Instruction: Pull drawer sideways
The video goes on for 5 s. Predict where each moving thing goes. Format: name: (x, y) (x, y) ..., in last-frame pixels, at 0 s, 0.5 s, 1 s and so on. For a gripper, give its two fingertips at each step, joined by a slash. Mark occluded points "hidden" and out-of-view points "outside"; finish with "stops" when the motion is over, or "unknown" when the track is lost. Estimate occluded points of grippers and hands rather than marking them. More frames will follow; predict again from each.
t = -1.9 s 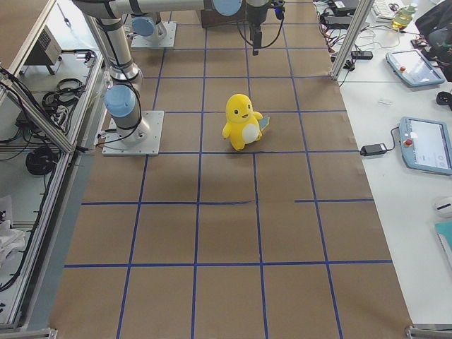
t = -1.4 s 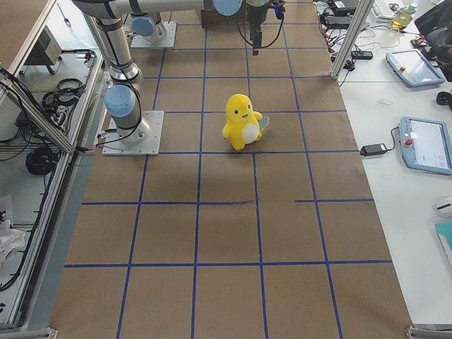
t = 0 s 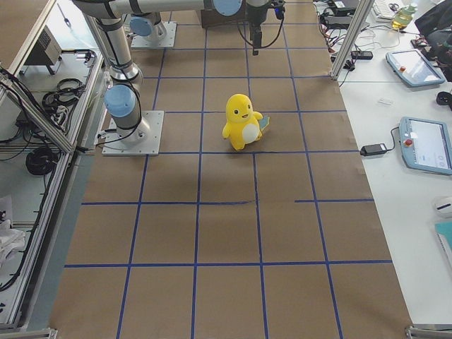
robot's left gripper: outside/(233, 10) outside/(228, 8) outside/(229, 5) outside/(232, 8) outside/(234, 5) outside/(233, 5) outside/(233, 3) stops

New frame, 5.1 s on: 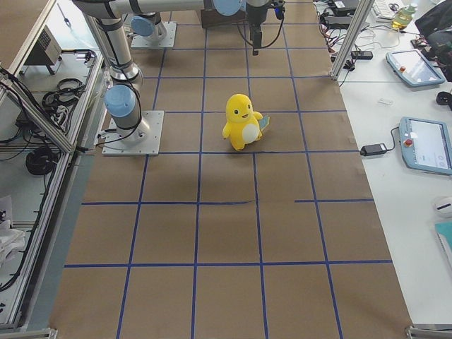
robot's left gripper: outside outside outside outside outside/(235, 1) (237, 0)/(236, 4) (238, 3)/(237, 7) (238, 5)/(238, 9) (239, 6)/(239, 9) (239, 5)/(238, 10) outside/(238, 14)

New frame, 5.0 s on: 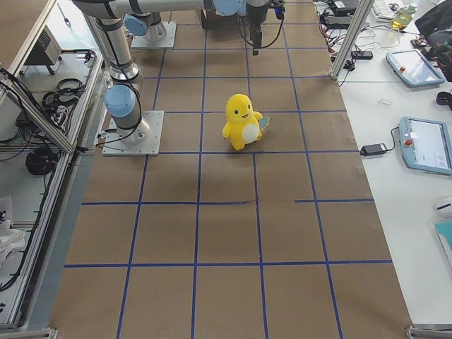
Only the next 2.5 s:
robot's left gripper: outside/(238, 14) outside/(242, 15) outside/(241, 6) outside outside outside

